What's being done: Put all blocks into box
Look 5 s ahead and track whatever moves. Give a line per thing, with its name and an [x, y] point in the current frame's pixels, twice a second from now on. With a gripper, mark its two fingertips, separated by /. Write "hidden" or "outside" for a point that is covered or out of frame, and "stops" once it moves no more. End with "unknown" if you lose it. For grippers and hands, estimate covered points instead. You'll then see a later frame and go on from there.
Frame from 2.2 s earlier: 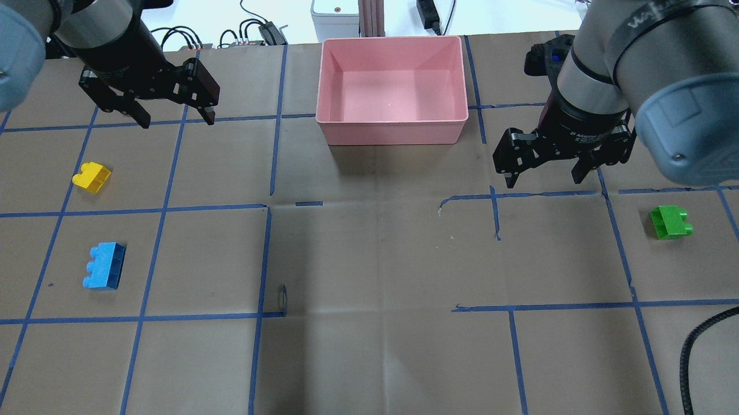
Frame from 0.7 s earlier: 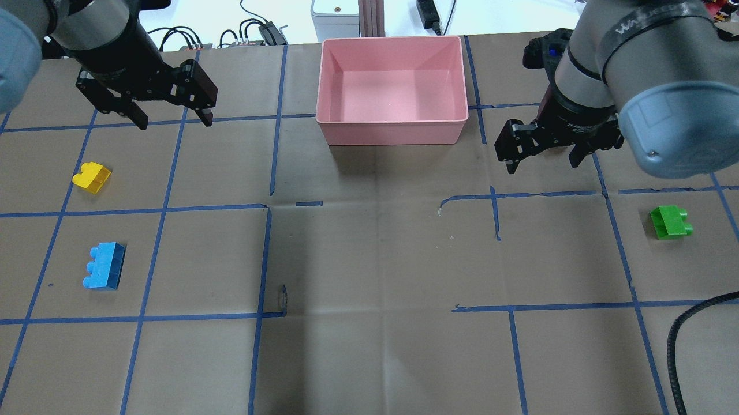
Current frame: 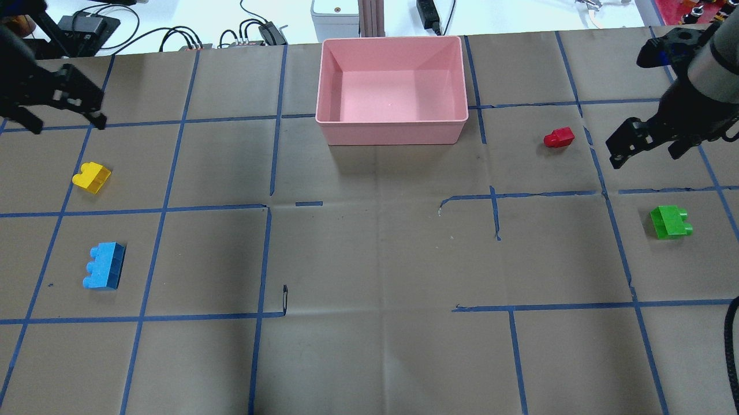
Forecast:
blue block: [104, 266] [104, 266] [104, 266] [104, 266] [104, 266] [104, 266] [101, 263] [84, 235] [52, 151] [90, 81] [177, 69]
green block: [671, 221] [671, 221] [671, 221] [671, 221] [671, 221] [671, 221] [678, 214] [680, 185] [629, 111] [506, 64] [423, 57]
robot's left gripper: [51, 130]/[109, 126] outside/[22, 175] [15, 223]/[62, 216] [63, 247]/[104, 241] [85, 256]/[123, 251] [91, 260]/[127, 255] [96, 261]/[124, 256] [79, 237]/[105, 234] [29, 137]/[58, 135] [82, 70]/[112, 68] [169, 64]/[198, 60]
robot's right gripper: [612, 164]/[666, 156] [647, 167]/[699, 161] [654, 183]/[701, 181] [651, 201]/[695, 199] [655, 215]/[699, 214] [653, 220]/[695, 219] [657, 223]/[684, 221] [674, 191]/[703, 187] [616, 103]/[647, 97] [478, 59]/[506, 59] [407, 50]/[433, 51]

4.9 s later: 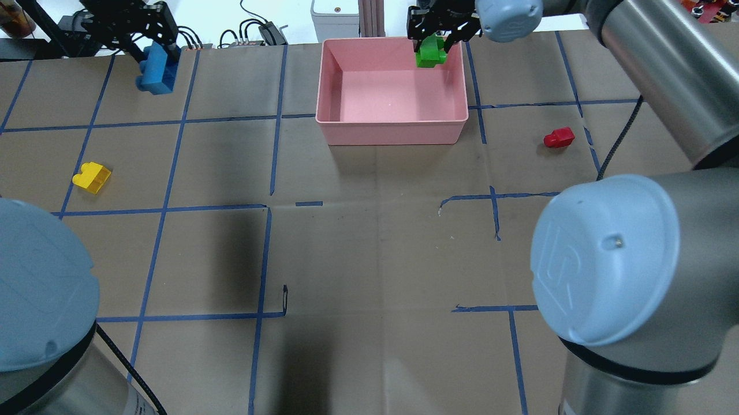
blue block: [158, 68] [235, 71] [304, 76] [357, 84] [370, 102] [371, 111] stops
green block: [431, 51] [402, 77] [391, 86] stops
robot's left gripper: [149, 64]/[178, 60] [228, 68]/[256, 63] [289, 72]/[316, 65] [344, 81]/[369, 73] [360, 82]/[391, 72] [325, 56]/[366, 44] [208, 59]/[253, 54] [131, 87]/[175, 86] [61, 109]/[97, 115] [52, 134]/[78, 147] [72, 160]/[95, 173]
robot's right gripper: [417, 49]/[443, 51] [396, 49]/[430, 51] [424, 50]/[464, 49] [500, 71]/[542, 67] [539, 105]/[582, 105] [552, 111]/[592, 128] [557, 109]/[587, 135] [555, 117]/[583, 143] [551, 125]/[579, 151] [552, 129]/[574, 150] [560, 127]/[570, 137]

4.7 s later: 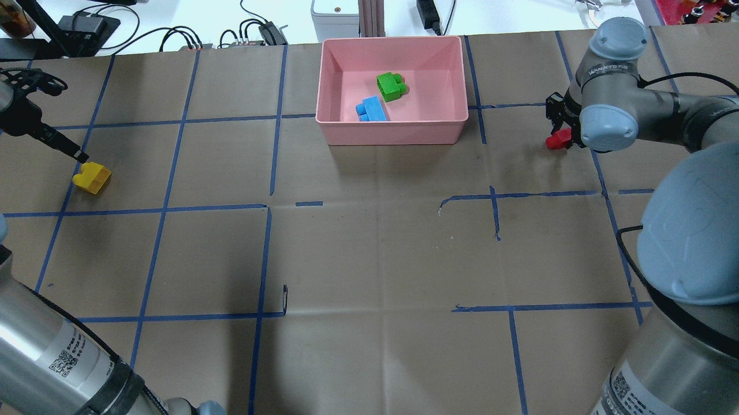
red block: [560, 138] [561, 119] [520, 77] [437, 50] [391, 56] [373, 74] [366, 81] [366, 81] hidden hidden hidden
yellow block: [91, 178] [91, 178] [91, 178] [92, 178] [84, 154] [72, 115] [113, 78] [225, 63] [318, 73] [363, 89] [350, 103]
robot's left gripper: [61, 147]/[85, 159] [77, 164]/[99, 177] [83, 170]/[105, 183] [88, 173]/[104, 182] [81, 164]/[96, 174] [59, 118]/[79, 128] [92, 71]/[118, 74] [215, 62]/[244, 55] [323, 77]/[348, 66] [354, 93]/[378, 82] [339, 80]/[377, 65]
robot's right gripper: [554, 131]/[571, 147] [560, 118]/[571, 128] [525, 69]/[539, 78] [419, 38]/[432, 47] [388, 36]/[408, 49] [391, 36]/[429, 56] [429, 81]/[476, 88] [471, 158]/[526, 158] [487, 189]/[548, 187] [510, 191]/[574, 186] [493, 191]/[556, 188]

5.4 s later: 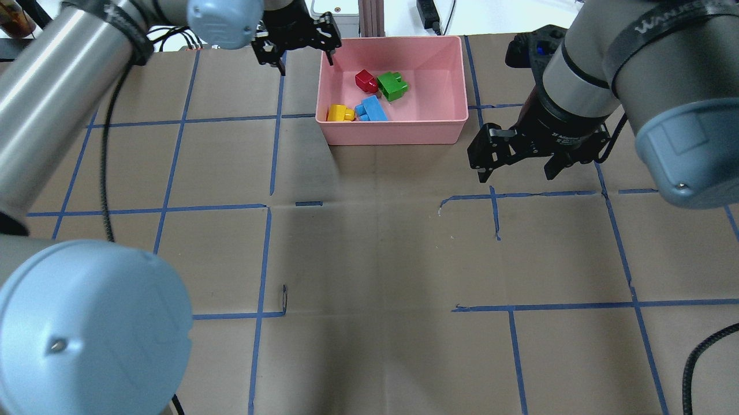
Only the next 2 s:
robot's left gripper: [283, 74]/[326, 64] [198, 115]/[249, 113] [165, 133]/[221, 136] [158, 124]/[215, 124] [166, 129]/[222, 127]

